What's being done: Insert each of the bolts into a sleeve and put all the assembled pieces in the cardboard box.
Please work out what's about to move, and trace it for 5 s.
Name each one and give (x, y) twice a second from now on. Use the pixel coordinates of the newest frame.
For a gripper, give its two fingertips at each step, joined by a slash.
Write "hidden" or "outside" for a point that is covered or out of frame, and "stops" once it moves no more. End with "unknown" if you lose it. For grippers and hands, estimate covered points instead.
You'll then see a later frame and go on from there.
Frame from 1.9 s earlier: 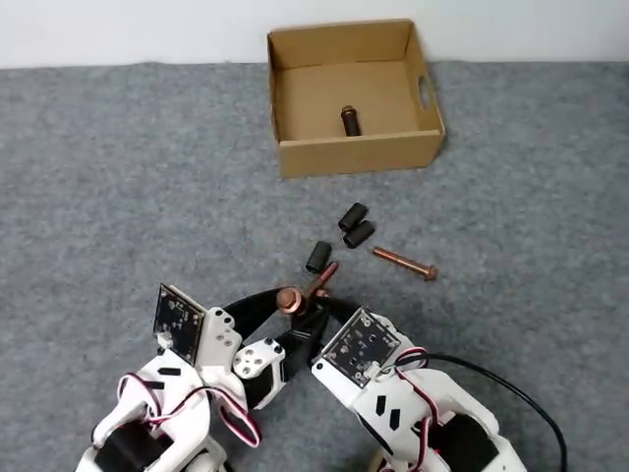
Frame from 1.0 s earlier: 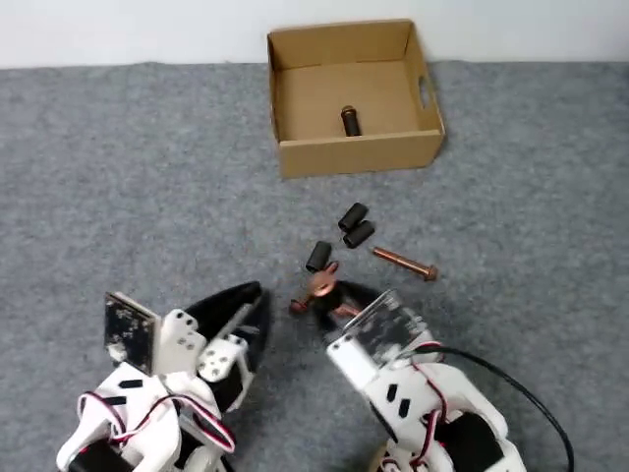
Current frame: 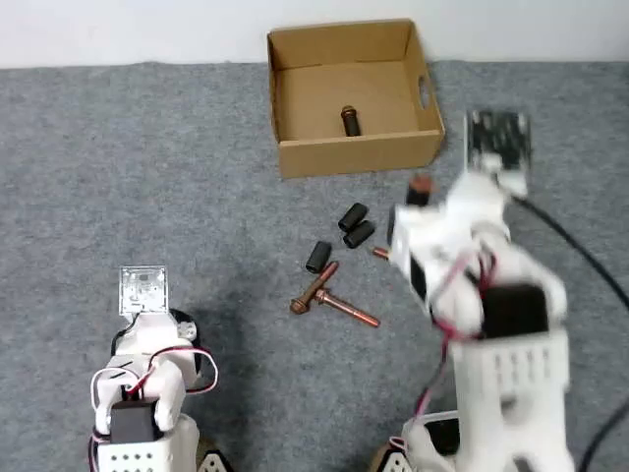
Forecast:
copper bolt: (417, 202) (382, 98) (362, 92) (367, 115) (367, 119) (367, 121) (367, 121) (367, 121) (367, 121) (367, 121) hidden
black sleeve: (417, 201) (382, 97) (361, 86) hidden hidden hidden (378, 125) (378, 125) (378, 125) (378, 125) hidden
black sleeve: (318, 257) (318, 257) (318, 257) (318, 257) (318, 257) (318, 257) (318, 257) (318, 254) (315, 240) (312, 227) (331, 234)
right gripper: (395, 209)/(426, 206) (370, 108)/(393, 104) (352, 100)/(374, 96) (360, 126)/(386, 120) (360, 136)/(388, 129) (339, 160)/(368, 153) (293, 219)/(324, 216) (296, 249)/(327, 246) (298, 238)/(325, 236) (299, 227)/(322, 225) (320, 233)/(341, 232)

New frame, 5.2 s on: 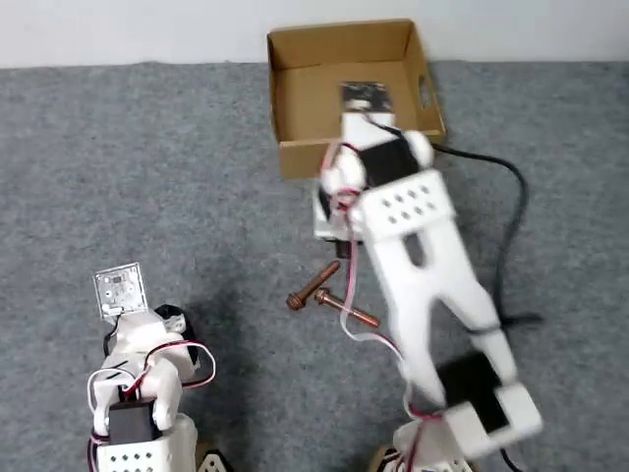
black sleeve: (344, 243) hidden hidden (479, 314) stops
copper bolt: (347, 308) (347, 308) (347, 308) (347, 308) (347, 308) (347, 308) (347, 308) (347, 307) (343, 307) (328, 328) (328, 328)
left gripper: (165, 307)/(175, 310) (165, 307)/(175, 310) (181, 299)/(196, 302) (198, 291)/(218, 293) (248, 294)/(275, 295) (305, 300)/(337, 300) (322, 301)/(356, 300) (321, 295)/(358, 296) (313, 298)/(351, 299) (309, 312)/(341, 312) (312, 318)/(334, 320)
right gripper: (333, 240)/(355, 240) (425, 315)/(445, 320) (441, 311)/(463, 319) (458, 308)/(480, 319) (465, 307)/(487, 319) stops

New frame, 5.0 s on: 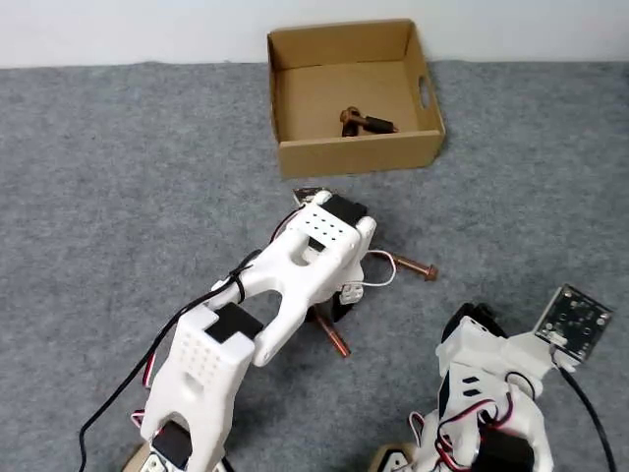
black sleeve: (479, 315) (479, 315) (475, 314) (447, 312) (393, 312) (354, 317) (335, 320) (332, 320) (332, 320) (333, 322) (339, 318)
copper bolt: (328, 328) (327, 302) (321, 284) (300, 293) (294, 278) (288, 272) (287, 276) (302, 287) (313, 306) (322, 317) (332, 316)
left gripper: (312, 318)/(334, 320) (314, 286)/(333, 288) (311, 264)/(327, 265) (289, 270)/(307, 271) (277, 260)/(298, 262) (267, 256)/(288, 257) (265, 259)/(286, 261) (281, 268)/(302, 272) (294, 288)/(316, 298) (305, 302)/(325, 310) (291, 293)/(308, 300)
right gripper: (465, 307)/(487, 320) (465, 307)/(487, 320) (461, 306)/(484, 319) (432, 305)/(458, 314) (377, 310)/(404, 309) (339, 319)/(366, 311) (320, 322)/(345, 311) (317, 322)/(343, 308) (317, 323)/(337, 304) (319, 325)/(338, 305) (324, 320)/(345, 301)

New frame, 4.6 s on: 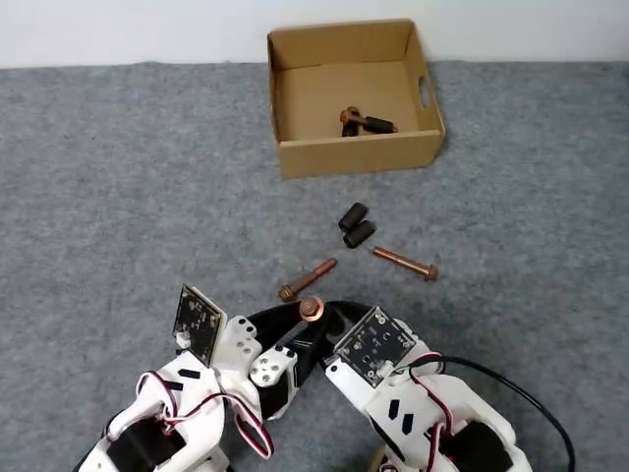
black sleeve: (333, 323) (340, 317) (347, 312) (363, 304) (412, 289) (435, 268) (437, 178) (431, 101) hidden hidden hidden
copper bolt: (323, 319) (334, 315) (345, 311) (364, 304) (412, 288) (435, 268) (437, 178) (431, 101) hidden hidden hidden
left gripper: (308, 304)/(327, 312) (287, 291)/(303, 297) (267, 277)/(279, 283) (244, 266)/(252, 271) (211, 266)/(219, 269) (202, 275)/(209, 277) stops
right gripper: (319, 325)/(338, 305) (325, 319)/(347, 300) (331, 312)/(356, 296) (347, 302)/(374, 290) (396, 282)/(426, 282) (418, 260)/(449, 265) (418, 173)/(450, 177) (413, 97)/(443, 99) (393, 96)/(420, 97) (371, 113)/(394, 113) (363, 96)/(389, 96)

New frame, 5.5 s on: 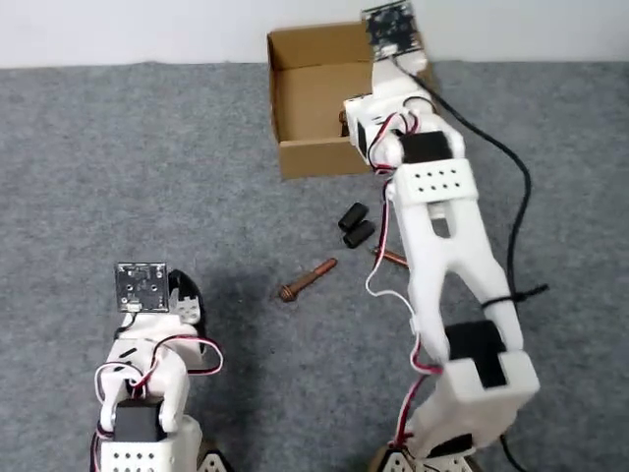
black sleeve: (359, 234) (359, 234) (359, 234) (359, 234) (359, 234) (359, 234) (371, 241) (352, 238) (357, 230) hidden hidden
left gripper: (173, 272)/(181, 274) (172, 272)/(180, 274) (172, 272)/(180, 274) (171, 272)/(179, 274) (171, 272)/(179, 274) (171, 272)/(179, 274) (171, 272)/(179, 274) (171, 272)/(179, 274) (178, 272)/(186, 274) (196, 263)/(205, 266) (215, 254)/(224, 257)
right gripper: (361, 114)/(387, 112) (356, 151)/(384, 148) (352, 188)/(380, 184) (347, 225)/(376, 220) (348, 235)/(376, 232) (349, 235)/(375, 236) (361, 237)/(383, 241) (341, 237)/(364, 239) (346, 230)/(369, 230) (401, 270)/(422, 276) (457, 311)/(475, 322)

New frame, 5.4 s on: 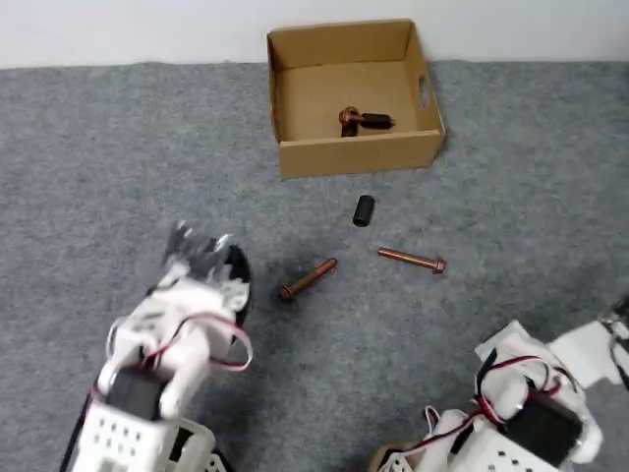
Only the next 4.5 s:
left gripper: (230, 247)/(239, 250) (291, 242)/(302, 256) (340, 239)/(350, 261) (388, 237)/(394, 265) (409, 244)/(412, 274) (413, 253)/(411, 284) (413, 255)/(410, 288) (413, 258)/(415, 293) (409, 281)/(406, 303) (405, 282)/(401, 297)

